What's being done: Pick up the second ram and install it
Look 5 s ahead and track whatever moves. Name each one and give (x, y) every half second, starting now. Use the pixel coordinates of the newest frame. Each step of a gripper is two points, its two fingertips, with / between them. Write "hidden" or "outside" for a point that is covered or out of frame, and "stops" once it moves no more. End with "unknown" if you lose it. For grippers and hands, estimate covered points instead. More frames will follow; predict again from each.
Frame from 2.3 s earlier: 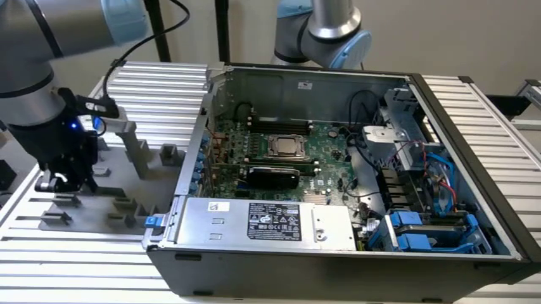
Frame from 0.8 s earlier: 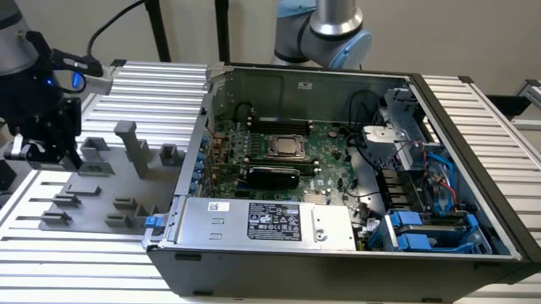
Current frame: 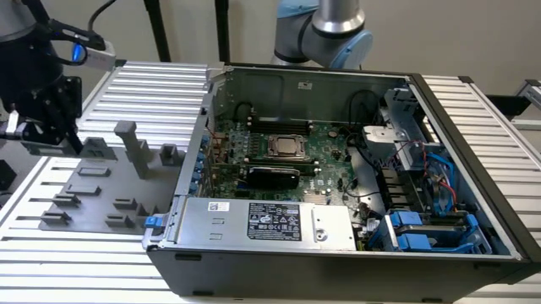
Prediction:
green RAM stick: (69, 151) (76, 140) (84, 129) (93, 120) (108, 115) (125, 115) (142, 114) (160, 113) (178, 112) (196, 111) (211, 110)
gripper: (75, 150)/(75, 150) (81, 139)/(81, 139) (90, 128)/(90, 128) (101, 117)/(101, 117) (116, 114)/(116, 114) (134, 114)/(134, 114) (152, 114)/(152, 114) (170, 113)/(170, 113) (187, 112)/(187, 112) (204, 110)/(204, 110) (219, 109)/(219, 109)

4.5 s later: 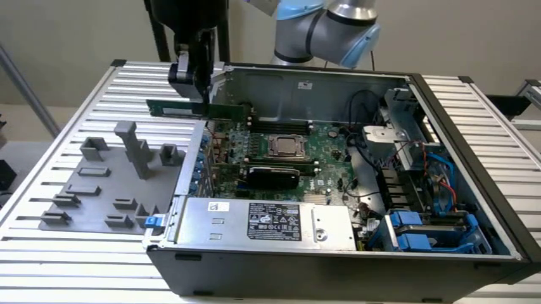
green RAM stick: (196, 111) (211, 110) (226, 109) (241, 108) (256, 107) (265, 108) (273, 109) (281, 110) (288, 111) stops
gripper: (204, 110)/(204, 110) (219, 109)/(219, 109) (233, 108)/(233, 108) (247, 107)/(247, 107) (262, 107)/(262, 107) (275, 109)/(275, 109) (288, 110)/(288, 110) (293, 110)/(293, 110) stops

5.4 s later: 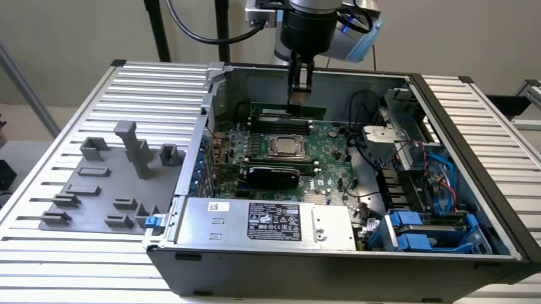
green RAM stick: (288, 111) (288, 115) (287, 119) (286, 123) (286, 127) (285, 131) (285, 134) (285, 138) (284, 141) (284, 145) (284, 148)
gripper: (292, 111)/(292, 111) (292, 112)/(292, 112) (291, 117)/(291, 117) (290, 123)/(290, 123) (289, 128)/(289, 128) (289, 132)/(289, 132) (288, 136)/(288, 136) (288, 139)/(288, 139) (287, 143)/(287, 143) (287, 146)/(287, 146) (286, 149)/(286, 149)

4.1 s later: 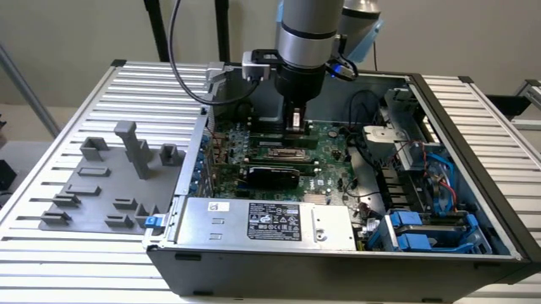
green RAM stick: (284, 142) (284, 145) (284, 149) (283, 153) (283, 156) stops
gripper: (287, 143)/(287, 143) (286, 146)/(286, 146) (287, 150)/(287, 150) (287, 152)/(287, 152) (286, 155)/(286, 155) stops

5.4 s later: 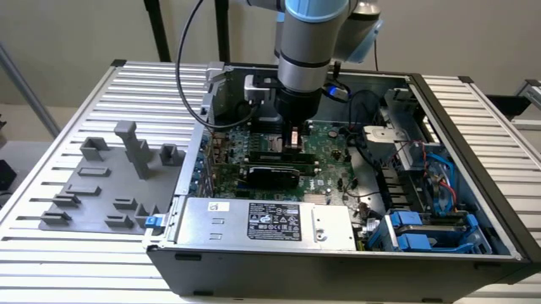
gripper: (286, 157)/(286, 157) (286, 158)/(286, 158) (286, 157)/(286, 157) (286, 157)/(286, 157) (286, 158)/(286, 158) (286, 158)/(286, 158) (286, 140)/(288, 170) (286, 137)/(288, 167) (286, 132)/(288, 163) (286, 151)/(286, 151) (286, 151)/(286, 151)

